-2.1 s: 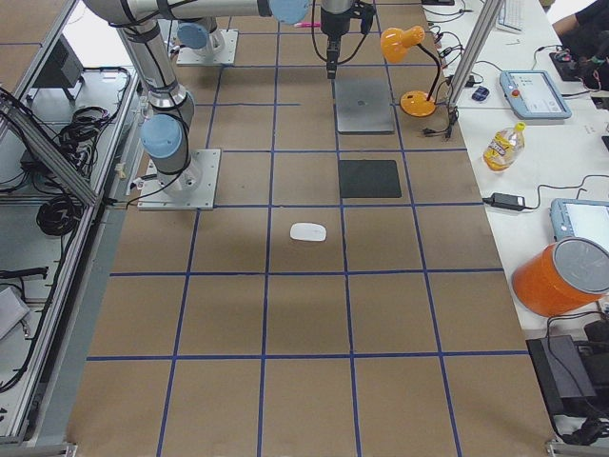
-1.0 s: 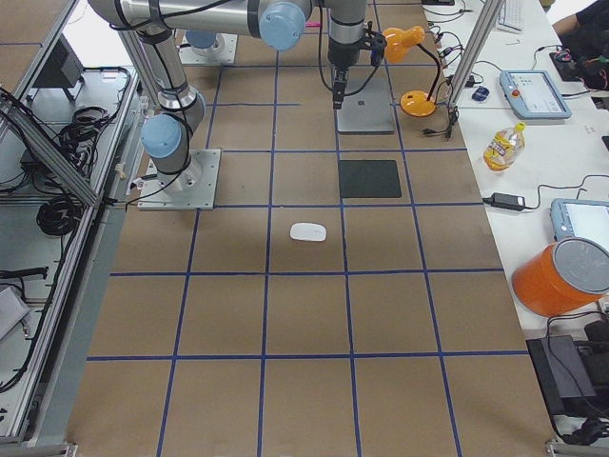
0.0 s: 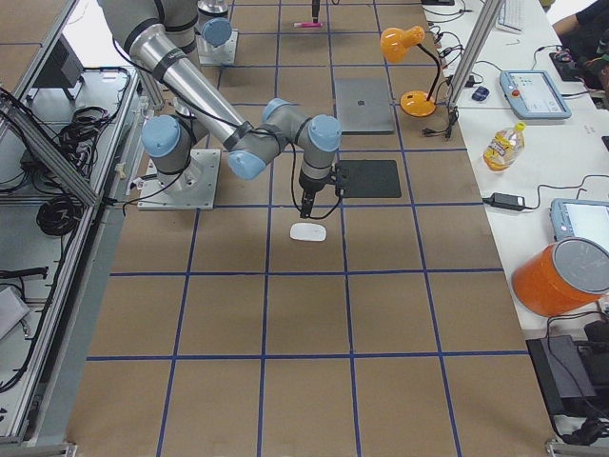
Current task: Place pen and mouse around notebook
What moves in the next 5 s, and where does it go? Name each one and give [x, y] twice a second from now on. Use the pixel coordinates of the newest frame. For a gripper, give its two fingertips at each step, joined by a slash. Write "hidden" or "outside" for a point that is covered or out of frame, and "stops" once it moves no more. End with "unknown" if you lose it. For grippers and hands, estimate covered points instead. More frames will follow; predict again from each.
white computer mouse: [308, 232] [308, 232] [309, 232] [310, 233] [320, 224] [343, 202] [366, 180] [371, 174] [376, 168] [374, 170] [370, 175]
pink pen: [307, 25] [307, 25] [307, 25] [307, 25] [308, 30] [308, 40] [308, 50] [309, 63] [311, 75] [312, 84] [312, 90]
right gripper: [304, 218]/[305, 208] [306, 232]/[306, 221] [307, 241]/[307, 230] [308, 242]/[308, 230] [319, 234]/[319, 221] [343, 211]/[343, 199] [368, 189]/[367, 178] [373, 182]/[372, 171] [378, 176]/[377, 165] [376, 178]/[375, 168] [373, 181]/[372, 170]
left gripper: [315, 22]/[315, 16] [313, 25]/[313, 20] [311, 28]/[311, 22] [309, 28]/[309, 23] [309, 31]/[308, 28] [310, 41]/[308, 38] [312, 50]/[307, 48] [313, 63]/[308, 61] [314, 75]/[308, 75] [314, 84]/[309, 84] [315, 90]/[309, 90]

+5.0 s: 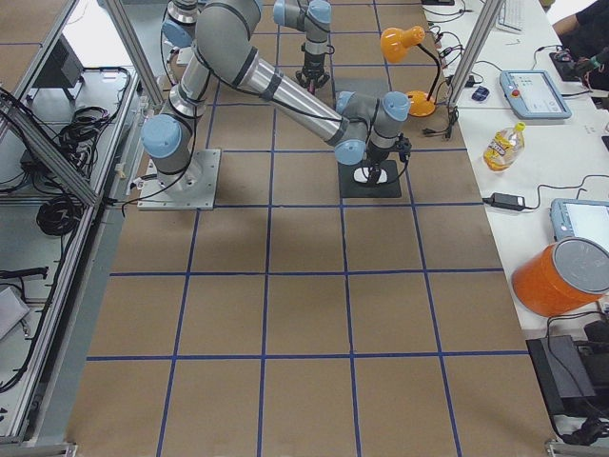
pink pen: [312, 89] [310, 96] [308, 101] stops
right gripper: [373, 184]/[372, 172] [368, 147]/[367, 139] [348, 97]/[348, 91] [338, 86]/[338, 80] [332, 85]/[332, 79] stops

